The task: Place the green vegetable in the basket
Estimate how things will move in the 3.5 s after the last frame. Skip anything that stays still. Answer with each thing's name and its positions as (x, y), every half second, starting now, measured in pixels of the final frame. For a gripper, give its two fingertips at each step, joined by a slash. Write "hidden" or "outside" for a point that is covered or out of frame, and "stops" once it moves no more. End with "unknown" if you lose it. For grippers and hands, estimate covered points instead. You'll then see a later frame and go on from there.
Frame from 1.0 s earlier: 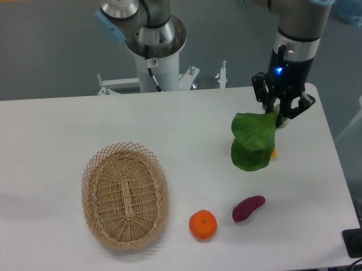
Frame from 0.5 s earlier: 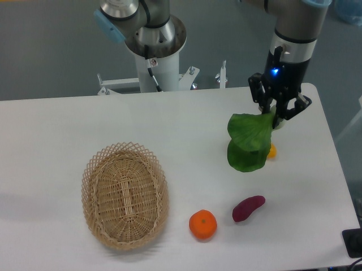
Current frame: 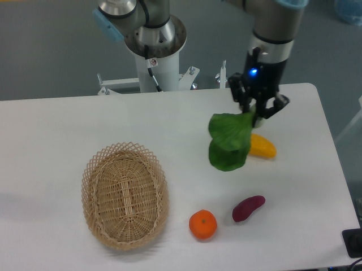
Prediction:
green leafy bok choy: (232, 139) (177, 169) (135, 193) (117, 204) (115, 204) (119, 203) stops
gripper: (256, 123)/(244, 117) (195, 152)/(184, 146) (147, 177)/(137, 172) (136, 186)/(127, 181) (136, 186)/(126, 181) (144, 188)/(119, 175) (165, 190)/(136, 179) (209, 183)/(175, 176)

